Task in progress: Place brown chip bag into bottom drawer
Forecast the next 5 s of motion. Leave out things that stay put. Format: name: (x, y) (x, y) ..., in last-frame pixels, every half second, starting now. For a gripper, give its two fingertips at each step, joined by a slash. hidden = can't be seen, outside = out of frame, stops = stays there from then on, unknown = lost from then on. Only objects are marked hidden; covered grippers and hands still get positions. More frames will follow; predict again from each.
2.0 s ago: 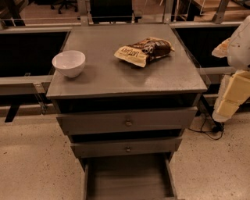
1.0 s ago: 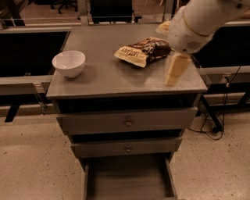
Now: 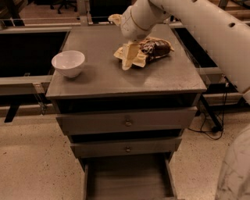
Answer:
brown chip bag: (145, 51) (145, 51) (144, 51) (144, 51) (143, 50) (145, 53) (146, 57) (146, 74) (146, 86) (145, 95) (144, 105)
gripper: (109, 18)/(125, 69) (113, 21)/(130, 70) (125, 28)/(138, 71) (131, 37)/(140, 69) (132, 47)/(135, 61) (132, 49)/(135, 58) (133, 47)/(136, 53) (136, 59)/(138, 67) (138, 74)/(140, 82) (140, 89)/(141, 98) (141, 104)/(143, 114)

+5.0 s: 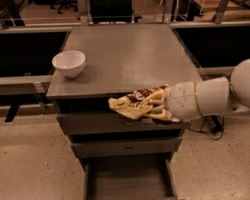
brown chip bag: (144, 105) (146, 111) (150, 113) (143, 144) (136, 175) (136, 192) (135, 198) (137, 185) (138, 178) (138, 174) (137, 170)
gripper: (141, 104)/(143, 114) (143, 115)/(144, 125) (145, 122)/(146, 132) (143, 145)/(144, 154) (141, 167)/(141, 175) (140, 183)/(140, 192) (139, 189)/(139, 198) (141, 176)/(141, 185) (142, 170)/(142, 177) (141, 166)/(141, 173) (141, 162)/(141, 169)

